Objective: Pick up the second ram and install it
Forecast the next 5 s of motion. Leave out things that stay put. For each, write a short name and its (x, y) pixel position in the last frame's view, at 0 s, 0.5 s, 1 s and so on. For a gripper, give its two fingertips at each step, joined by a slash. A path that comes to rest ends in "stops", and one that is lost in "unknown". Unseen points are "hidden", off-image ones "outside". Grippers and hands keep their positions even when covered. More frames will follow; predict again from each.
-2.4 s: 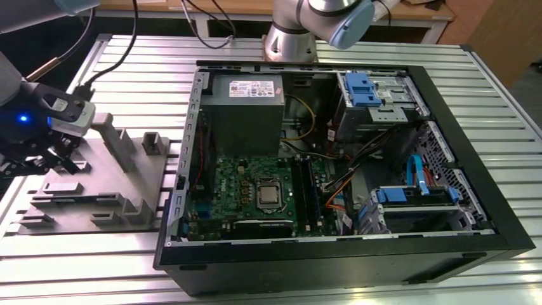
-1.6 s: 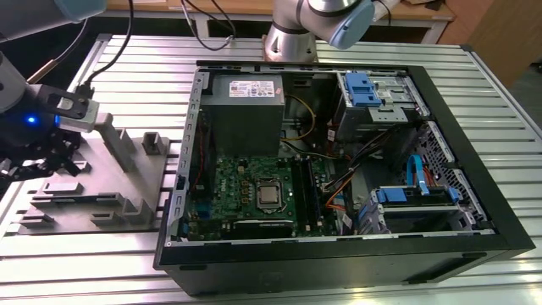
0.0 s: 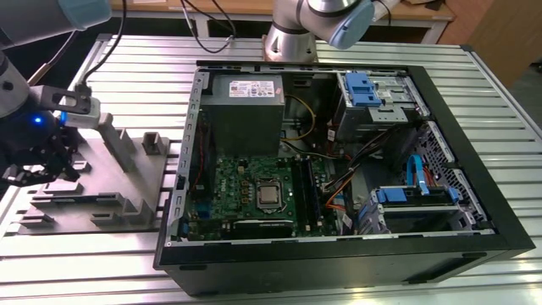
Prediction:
gripper: (73, 178)/(73, 178) (74, 179)/(74, 179) (76, 180)/(76, 180) (78, 181)/(78, 181) (76, 184)/(76, 184) (73, 189)/(73, 189) (71, 192)/(71, 192) (71, 194)/(71, 194) stops

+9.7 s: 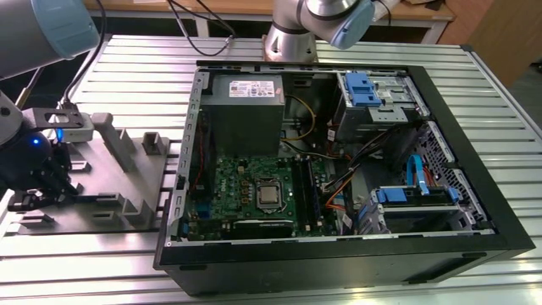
dark RAM stick: (76, 202) (76, 202) (76, 202) (76, 202) (76, 202) (76, 202) (75, 201) (74, 199) (70, 195) (66, 192) (63, 188)
gripper: (73, 195)/(71, 201) (72, 197)/(71, 199) (72, 197)/(71, 199) (72, 197)/(71, 199) (72, 197)/(71, 199) (72, 198)/(71, 198) (72, 197)/(71, 198) (70, 196)/(70, 197) (67, 193)/(66, 193) (63, 190)/(63, 191) (58, 185)/(58, 186)

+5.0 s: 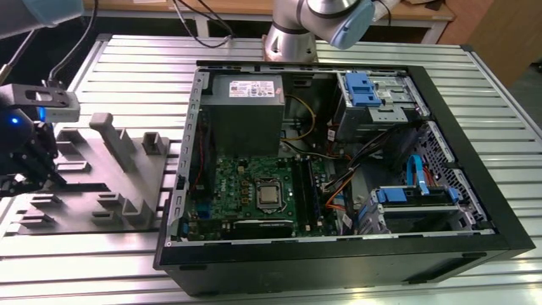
dark RAM stick: (63, 188) (58, 183) (52, 177) (47, 170) (41, 164) (35, 158) (29, 152) (24, 146) (19, 140) (14, 135) (10, 131)
gripper: (58, 185)/(58, 186) (52, 180)/(52, 180) (45, 174)/(45, 174) (38, 167)/(37, 167) (30, 159)/(29, 160) (24, 154)/(23, 155) (18, 149)/(18, 150) (11, 142)/(10, 143) (5, 136)/(4, 137) outside outside

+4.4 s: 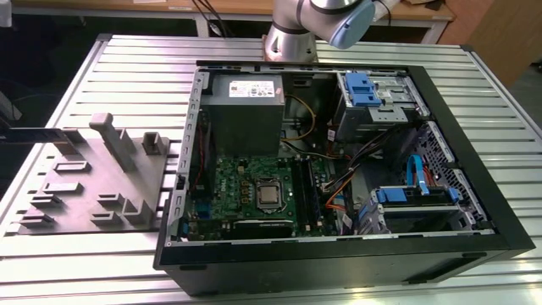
dark RAM stick: (14, 136) (11, 132) (7, 128) (4, 124) (3, 122) (6, 122) (19, 122) (31, 122) (41, 122) (52, 122) (62, 122)
gripper: outside outside outside outside outside outside (4, 118)/(3, 119) (19, 118)/(18, 119) (31, 118)/(31, 119) (44, 118)/(43, 119) (54, 118)/(54, 119)

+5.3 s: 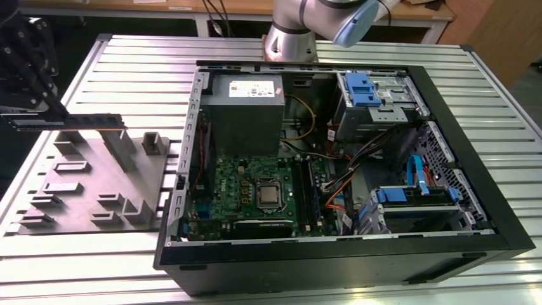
dark RAM stick: (69, 122) (80, 122) (91, 122) (100, 122) (110, 122) (120, 122) (131, 122) (141, 122) (151, 122) (160, 122) (167, 122)
gripper: (61, 118)/(61, 119) (72, 118)/(72, 119) (83, 118)/(82, 119) (92, 118)/(92, 119) (103, 118)/(102, 119) (114, 118)/(114, 119) (127, 118)/(126, 119) (136, 118)/(136, 119) (146, 118)/(146, 119) (155, 118)/(155, 119) (164, 118)/(164, 119)

